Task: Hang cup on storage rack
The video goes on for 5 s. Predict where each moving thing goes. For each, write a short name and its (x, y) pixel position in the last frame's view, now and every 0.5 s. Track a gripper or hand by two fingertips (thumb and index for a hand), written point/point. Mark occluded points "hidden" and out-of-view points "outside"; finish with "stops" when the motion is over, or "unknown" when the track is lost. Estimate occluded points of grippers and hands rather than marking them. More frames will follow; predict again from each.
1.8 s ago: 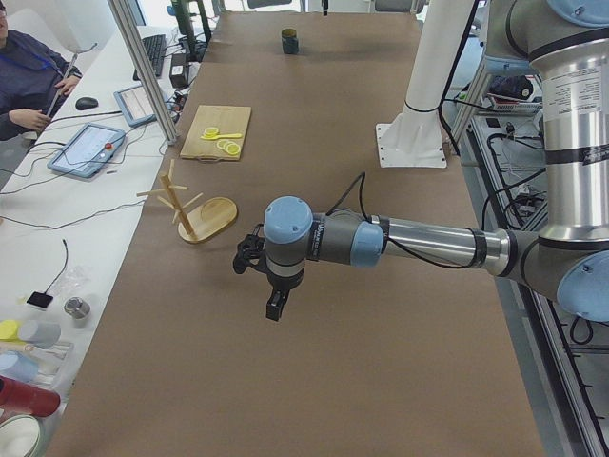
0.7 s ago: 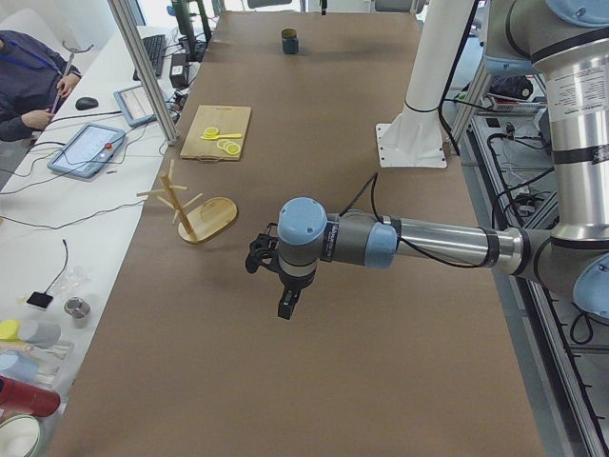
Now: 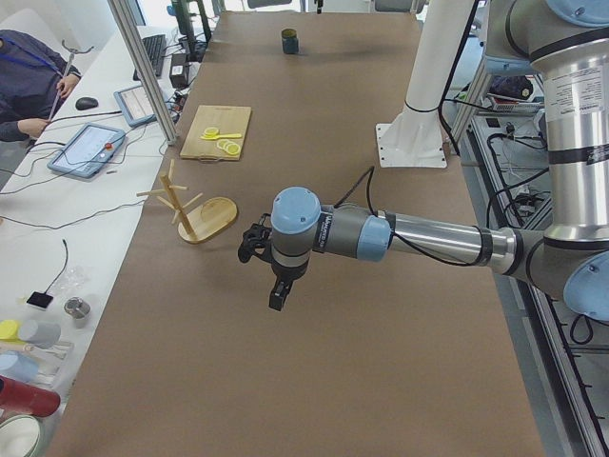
green-handled reacher stick: (57, 96) (48, 100) (39, 102) (32, 95) (24, 88) (24, 86) (30, 89) (35, 92) (40, 93) (45, 95) (48, 97)
hand on the left: (45, 120)/(50, 124) (31, 127)/(35, 133) (18, 134)/(22, 142) outside outside outside outside (12, 129)/(14, 136) (16, 131)/(19, 138) (20, 132)/(24, 140) (24, 133)/(28, 141)
hand on the right: (58, 84)/(60, 93) (50, 87)/(51, 97) (42, 89)/(41, 100) (32, 86)/(32, 97) (22, 83)/(23, 94) (21, 82)/(24, 94) (27, 82)/(30, 95) (32, 83)/(36, 96) (37, 86)/(40, 98) (42, 89)/(44, 100) (46, 92)/(47, 103)
robot's left gripper: (279, 304)/(293, 273) (258, 291)/(277, 262) (247, 297)/(268, 270) (250, 297)/(270, 269) (251, 297)/(272, 270) (251, 297)/(272, 270) (251, 296)/(272, 269) stops
robot's right gripper: (319, 15)/(316, 6) (312, 13)/(308, 4) (310, 13)/(306, 4) (310, 13)/(305, 4) (310, 14)/(306, 5) (302, 19)/(299, 11) (293, 24)/(290, 16) (289, 26)/(287, 19) (287, 32)/(286, 25) (288, 35)/(288, 29) (289, 34)/(289, 33)

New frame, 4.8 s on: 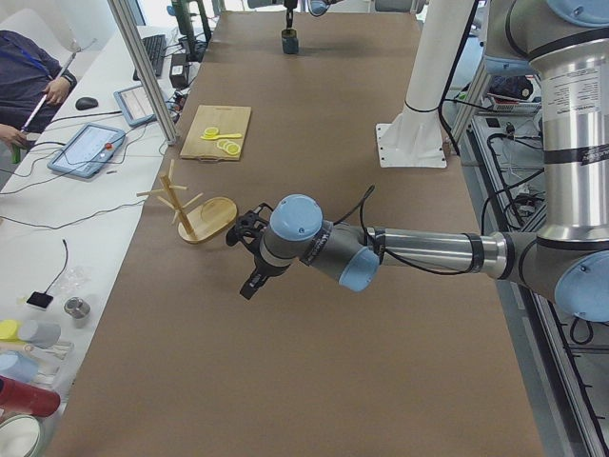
dark teal cup: (289, 41) (288, 41) (287, 40) (283, 41) (279, 42) (275, 44) (272, 54) (270, 66) (269, 78) (271, 91) (275, 103)
hand on the right: (45, 90)/(47, 101) (47, 94)/(48, 105) (49, 98)/(49, 109) (51, 95)/(53, 105) (53, 90)/(57, 100) (55, 86)/(62, 94) (58, 82)/(66, 90) (61, 78)/(69, 86) stops
robot's right gripper: (289, 35)/(288, 31) (288, 33)/(288, 33) (286, 33)/(286, 32) (282, 30)/(282, 30) (280, 31)/(280, 31) (277, 35)/(277, 35) (272, 44)/(272, 44) (270, 56)/(270, 56) (272, 69)/(272, 69) (276, 84)/(276, 83) (282, 94)/(282, 93)

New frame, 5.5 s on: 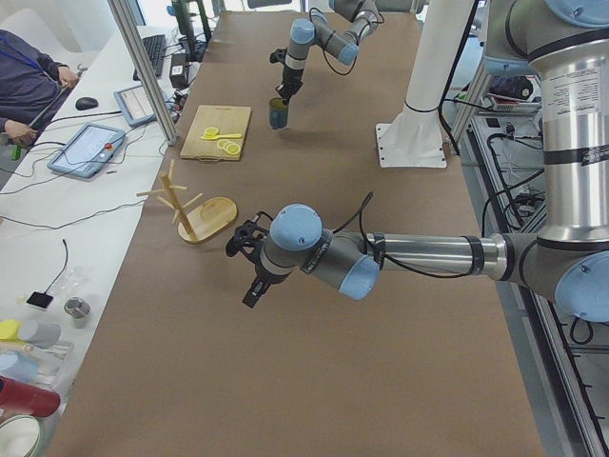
dark teal cup: (278, 113) (283, 123) (289, 133) (293, 141) stops
hand on the left: (32, 129)/(35, 136) (29, 135)/(31, 142) (25, 141)/(28, 147) (23, 143)/(25, 150) (23, 139)/(26, 145) stops
hand on the right: (62, 80)/(69, 88) (62, 80)/(69, 88) (62, 81)/(69, 88) (61, 81)/(68, 89) (57, 83)/(64, 92) (48, 89)/(57, 99) (47, 95)/(53, 104) stops
robot's left gripper: (252, 299)/(272, 272) (255, 302)/(275, 274) (261, 306)/(280, 278) (262, 307)/(282, 279) (262, 306)/(282, 278) (261, 302)/(280, 274) (256, 282)/(276, 255) (249, 256)/(272, 233) (247, 244)/(271, 223) (243, 230)/(267, 210) (240, 217)/(263, 199)
robot's right gripper: (285, 105)/(286, 105) (290, 117)/(291, 116) (301, 127)/(302, 127) (300, 133)/(303, 132) (287, 128)/(304, 121) (277, 106)/(292, 97) (266, 83)/(277, 73) (265, 62)/(270, 51) (273, 38)/(274, 28) (290, 18)/(289, 8) (309, 14)/(307, 6)

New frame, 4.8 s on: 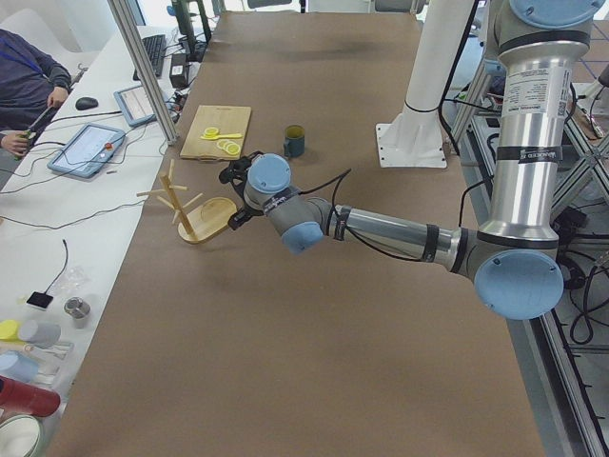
robot's left gripper: (239, 224)/(263, 205) (244, 206)/(265, 189) (239, 189)/(261, 175) (252, 176)/(270, 162) (273, 166)/(288, 151) (282, 165)/(295, 152) (281, 164)/(293, 153) (282, 163)/(293, 154) (283, 160)/(292, 152) stops

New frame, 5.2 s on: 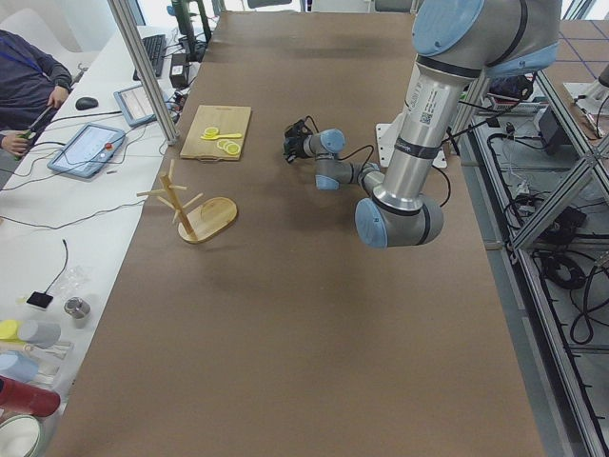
dark teal cup: (294, 141) (294, 141) (294, 141) (293, 136) (288, 127) (282, 115) (274, 105) (263, 102) (253, 99) (238, 101) (211, 116)
green-handled reacher stick: (50, 108) (50, 107) (51, 107) (52, 106) (53, 105) (54, 103) (53, 97) (42, 80) (32, 63) (25, 50) (24, 52)
hand on the left: (26, 135)/(29, 142) (26, 135)/(29, 142) (27, 135)/(30, 142) (28, 135)/(31, 142) (30, 135)/(33, 142) (32, 135)/(34, 142) (34, 132)/(36, 139) (38, 121)/(42, 127) (42, 109)/(47, 115) (45, 101)/(51, 107) (46, 106)/(52, 110)
hand on the right: (49, 100)/(52, 109) (49, 100)/(53, 109) (50, 100)/(53, 109) (50, 100)/(54, 109) (51, 98)/(56, 106) (52, 96)/(58, 103) (50, 89)/(55, 93) (38, 66)/(40, 65) (26, 44)/(25, 37) (17, 27)/(13, 16) (15, 27)/(11, 16)
robot's left gripper: (285, 156)/(290, 152) (285, 155)/(289, 151) (285, 154)/(288, 151) (286, 151)/(287, 151) (280, 142)/(281, 141) (280, 132)/(280, 131) (280, 122)/(281, 121) (276, 113)/(276, 112) (263, 108)/(263, 107) (255, 111)/(254, 111) (225, 126)/(224, 125)

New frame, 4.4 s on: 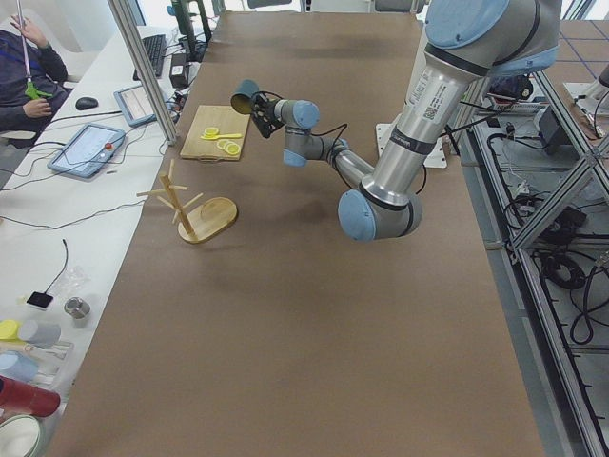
dark teal cup: (245, 97) (218, 113) (190, 128) (175, 137) (171, 141) (171, 150) (171, 160) (172, 165) (173, 170) stops
robot's left gripper: (257, 109)/(257, 108) (234, 123)/(233, 122) (201, 135)/(200, 134) (191, 141)/(190, 141) (188, 144)/(187, 143) (187, 153)/(186, 153) (190, 163)/(189, 162) (192, 170)/(191, 169) (192, 173)/(191, 172) (193, 175)/(191, 174) (203, 177)/(189, 171)

